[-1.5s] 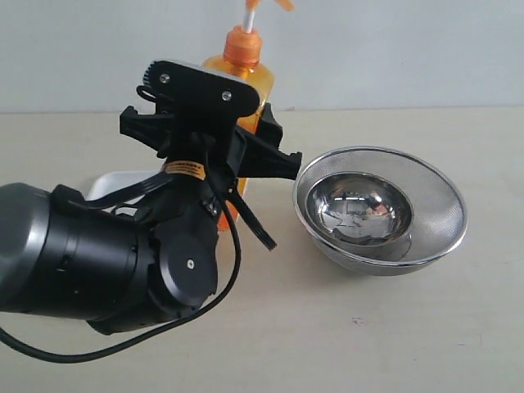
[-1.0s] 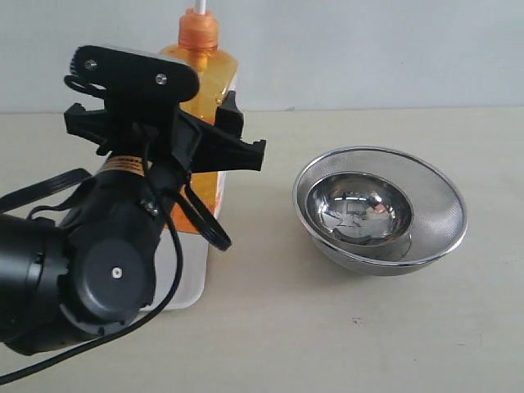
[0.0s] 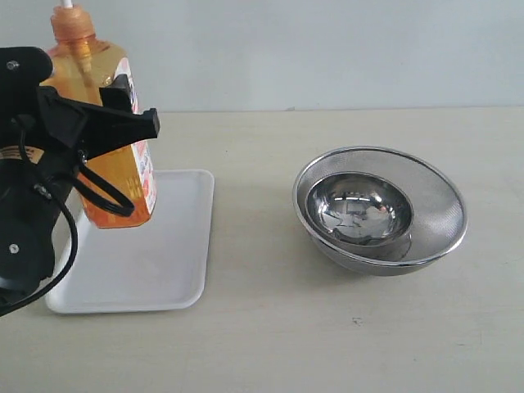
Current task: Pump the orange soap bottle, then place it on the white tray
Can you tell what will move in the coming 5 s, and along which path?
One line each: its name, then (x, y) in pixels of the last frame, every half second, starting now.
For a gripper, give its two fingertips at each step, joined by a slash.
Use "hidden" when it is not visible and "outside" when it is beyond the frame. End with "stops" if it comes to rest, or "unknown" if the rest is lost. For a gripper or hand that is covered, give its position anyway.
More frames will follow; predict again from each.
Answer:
orange soap pump bottle: (101, 123) (110, 138) (119, 153) (122, 159) (121, 166) stops
robot's left gripper: (56, 84)/(123, 80) (73, 113)/(132, 109) (86, 124)/(143, 121) (87, 125)/(143, 123) (86, 128)/(147, 125) (91, 133)/(153, 134) (81, 138)/(144, 139) (74, 142)/(158, 146) (79, 148)/(163, 154) (90, 182)/(117, 184) (93, 222)/(97, 222)

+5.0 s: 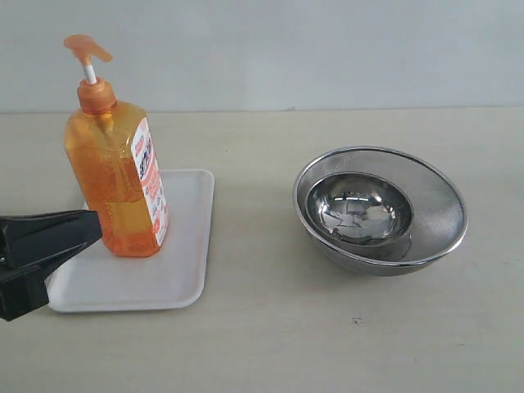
robot's left gripper: (93, 222)/(97, 222) outside outside outside outside outside stops

